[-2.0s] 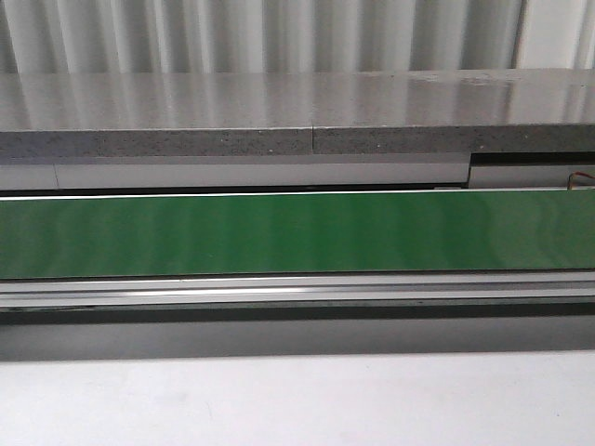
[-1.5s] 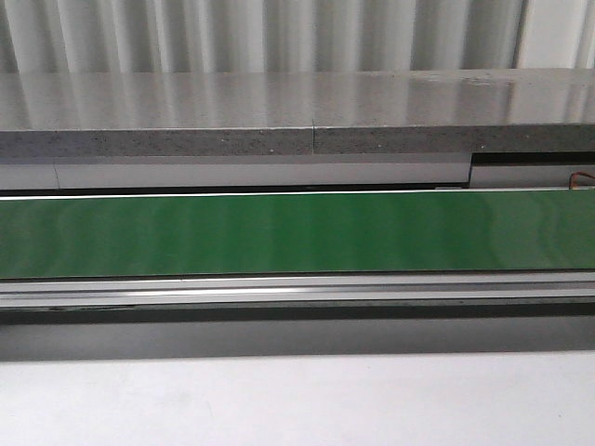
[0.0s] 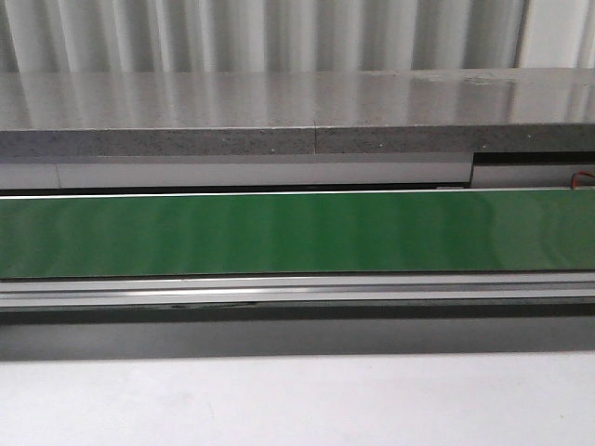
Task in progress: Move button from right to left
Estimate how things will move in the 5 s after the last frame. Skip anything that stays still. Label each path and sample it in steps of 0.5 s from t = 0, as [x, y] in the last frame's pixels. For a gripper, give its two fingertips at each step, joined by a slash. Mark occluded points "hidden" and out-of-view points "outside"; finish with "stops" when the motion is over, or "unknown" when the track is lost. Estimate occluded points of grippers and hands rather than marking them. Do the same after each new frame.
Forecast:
yellow push button with blue base: hidden hidden hidden hidden hidden hidden hidden [591, 188] [582, 194] [562, 201] [532, 203]

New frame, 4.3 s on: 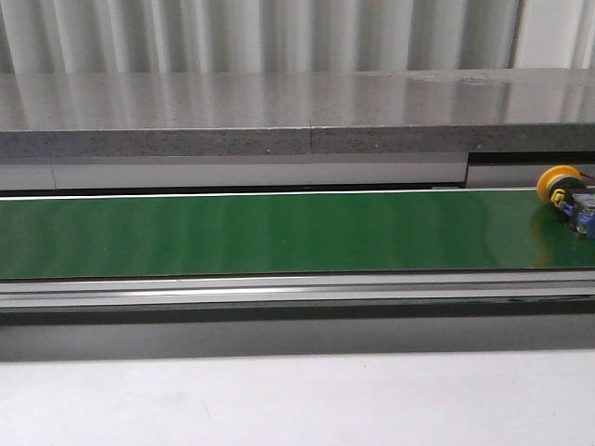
yellow push button with blue base: [573, 201] [545, 203] [513, 203] [478, 204] [442, 205] [408, 206] [374, 206] [341, 207] [308, 208] [281, 204] [258, 172]
robot's left gripper: outside outside outside outside outside outside [64, 157]/[136, 146] [238, 184]/[311, 166] [272, 233]/[346, 219] [252, 257]/[307, 253] [257, 211]/[293, 209]

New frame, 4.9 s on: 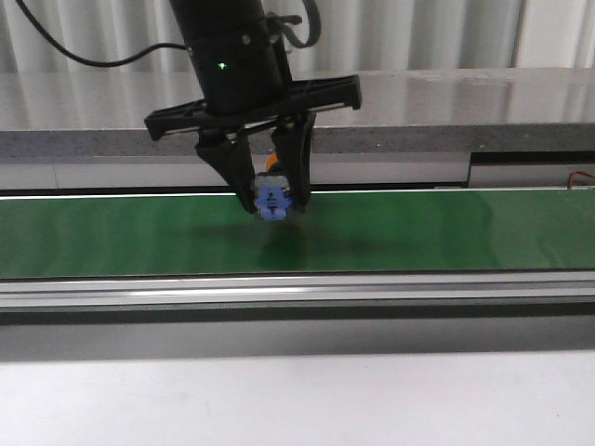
yellow push button with blue base: [277, 186] [182, 118] [64, 90] hidden hidden hidden hidden hidden hidden hidden hidden
robot's left gripper: [264, 231]/[300, 228] [180, 149]/[213, 150] [42, 117]/[75, 117] outside outside outside outside outside outside outside outside

